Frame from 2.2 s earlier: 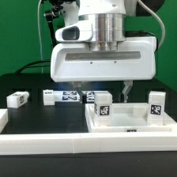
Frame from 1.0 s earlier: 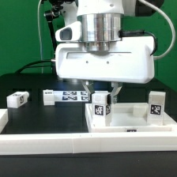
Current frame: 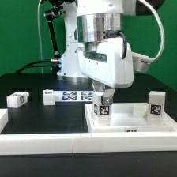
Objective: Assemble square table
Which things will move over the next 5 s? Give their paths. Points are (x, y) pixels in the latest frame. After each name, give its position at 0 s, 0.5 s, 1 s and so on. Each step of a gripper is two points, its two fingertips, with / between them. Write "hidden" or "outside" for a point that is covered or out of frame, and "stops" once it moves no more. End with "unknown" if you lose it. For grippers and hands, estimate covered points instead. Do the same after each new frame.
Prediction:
white square tabletop: (125, 119) (125, 119) (125, 119) (125, 119) (125, 119) (125, 119) (124, 119) (123, 119) (120, 120) stops
white tagged table leg: (102, 109) (103, 109) (103, 109) (103, 109) (103, 109) (101, 109) (100, 109) (98, 109) (93, 109) stops
white tagged table leg: (156, 108) (156, 108) (156, 108) (156, 108) (156, 108) (155, 108) (155, 108) (153, 109) (149, 111) stops
gripper: (101, 102)/(106, 105) (101, 101)/(108, 105) (95, 100)/(117, 106) (91, 101)/(121, 104) (89, 103)/(121, 102) (87, 103)/(113, 100) (93, 103)/(107, 101) (90, 102)/(104, 103) (86, 101)/(99, 103) (80, 99)/(107, 104) (88, 93)/(110, 98)

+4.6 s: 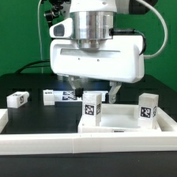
gripper: (82, 97)/(108, 101) (88, 93)/(110, 98) (92, 91)/(112, 96) (96, 91)/(111, 97) (112, 93)/(114, 101) (121, 94)/(124, 102) (124, 97)/(128, 107) (122, 98)/(127, 108) (121, 99)/(126, 108) (118, 104)/(124, 111) (115, 108)/(121, 115)

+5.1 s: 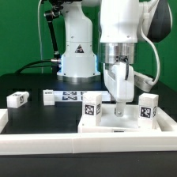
white square tabletop: (120, 120) (119, 121) (118, 122) (116, 121) (113, 120) (108, 117) (105, 114) (104, 112) (102, 110) (101, 108) (107, 110)
white tagged table leg: (92, 109) (93, 111) (94, 112) (97, 112) (100, 112) (115, 110) (126, 107) (132, 102) (134, 97) (134, 94) (141, 93)
white tagged table leg: (148, 111) (149, 111) (149, 111) (149, 109) (148, 106) (143, 100) (137, 95) (128, 91) (115, 88) (106, 86) (107, 86)
gripper: (114, 109)/(119, 116) (111, 113)/(112, 116) (106, 114)/(106, 115) (97, 113)/(97, 114) (94, 113)/(95, 114) (79, 113)/(81, 114) (76, 113)/(78, 113) (77, 113)/(79, 113) (77, 114)/(79, 114) (76, 114)/(78, 114) (87, 116)/(89, 116)

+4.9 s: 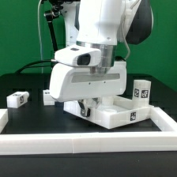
white square tabletop: (108, 110) (103, 109) (100, 109) (97, 109) (98, 110) (110, 113) (108, 114) (110, 115) (116, 117) (121, 119) (124, 120)
white tagged table leg: (142, 94) (137, 92) (130, 91) (124, 89) (126, 90) (136, 92) (129, 91) (129, 91) (134, 93) (139, 95) (141, 96)
white tagged table leg: (108, 86) (103, 85) (93, 86) (82, 86) (84, 86) (93, 90) (85, 90) (84, 91) (89, 93) (94, 94) (96, 95)
gripper: (87, 116)/(89, 116) (85, 117)/(87, 116) (80, 117)/(81, 116) (96, 120)/(96, 119) (95, 121)/(96, 120) (112, 126)/(112, 125) (107, 127)/(107, 125) (126, 132)/(125, 131) (132, 136)/(132, 135) (124, 130)/(123, 126) (103, 106)/(104, 96)

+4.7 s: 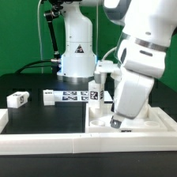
gripper: (116, 126)/(115, 114) (90, 93)/(93, 85) (59, 88)/(71, 82) (48, 89)/(70, 87) (30, 91)/(58, 90) (29, 91)/(57, 90) (28, 92)/(55, 89) (30, 92)/(57, 89) (35, 94)/(60, 91) (36, 95)/(60, 92) (36, 96)/(59, 93)

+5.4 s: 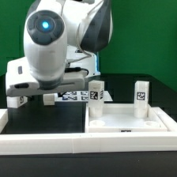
white tagged table leg: (49, 97) (49, 97) (49, 97) (48, 98) (49, 91) (49, 89) (49, 88) (50, 88) (61, 85) (77, 83) (84, 82)
gripper: (34, 99)/(57, 96) (34, 101)/(57, 99) (37, 102)/(56, 100) (42, 101)/(53, 100) (43, 94)/(54, 93) (43, 89)/(54, 88) (43, 87)/(55, 86) (41, 88)/(53, 87) (59, 79)/(72, 78) (67, 78)/(80, 77) (92, 74)/(106, 74)

